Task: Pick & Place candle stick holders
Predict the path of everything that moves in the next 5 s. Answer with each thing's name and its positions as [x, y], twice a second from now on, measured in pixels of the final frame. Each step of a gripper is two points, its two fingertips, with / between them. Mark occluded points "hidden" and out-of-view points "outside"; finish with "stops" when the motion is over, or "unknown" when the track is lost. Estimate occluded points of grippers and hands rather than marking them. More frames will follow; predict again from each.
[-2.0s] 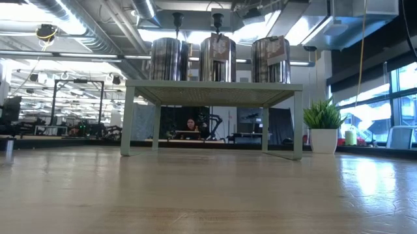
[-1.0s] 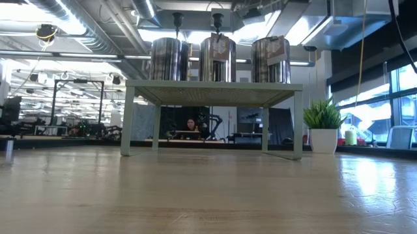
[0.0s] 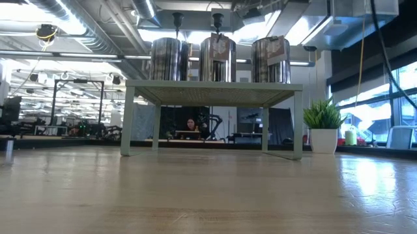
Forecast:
black candlestick holder: hidden hidden hidden hidden [279, 14] [263, 24] [254, 33] [254, 40] [253, 45] stops
robot's left gripper: outside outside outside outside [154, 4]/outside [153, 10]/[162, 1] [152, 17]/[162, 11] [152, 20]/[162, 14] [151, 23]/[161, 17] stops
robot's right gripper: outside outside outside outside outside [250, 5]/[250, 5] [246, 15]/[246, 16] [248, 26]/[248, 26] [248, 32]/[248, 32] [248, 39]/[248, 39] [247, 38]/[248, 39]

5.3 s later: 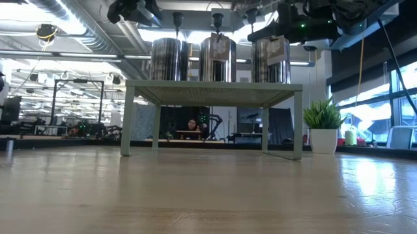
robot's left gripper: [151, 24]/[161, 19] [151, 24]/[161, 19] [151, 24]/[161, 19] [151, 25]/[161, 20] [151, 26]/[160, 20] [151, 25]/[161, 20] [152, 25]/[162, 19] [155, 24]/[162, 19] [154, 24]/[162, 20] [155, 23]/[162, 18] [162, 15]/[168, 7]
robot's right gripper: [247, 38]/[247, 38] [244, 43]/[244, 44] [244, 48]/[244, 49] [244, 49]/[244, 51] [244, 49]/[245, 54] [243, 44]/[245, 51] [248, 43]/[251, 50] [249, 48]/[252, 55] [258, 44]/[261, 52] [272, 28]/[274, 39] outside/[287, 5]

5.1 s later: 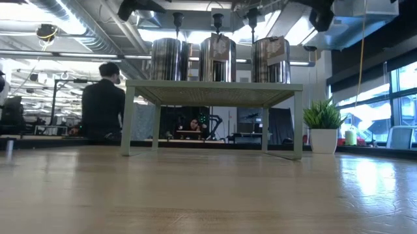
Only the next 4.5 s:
robot's left gripper: [164, 12]/[170, 2] outside outside outside outside outside outside outside outside outside
robot's right gripper: outside outside outside outside outside outside outside [354, 15]/[354, 15] [335, 76]/[335, 76] [334, 100]/[334, 100]

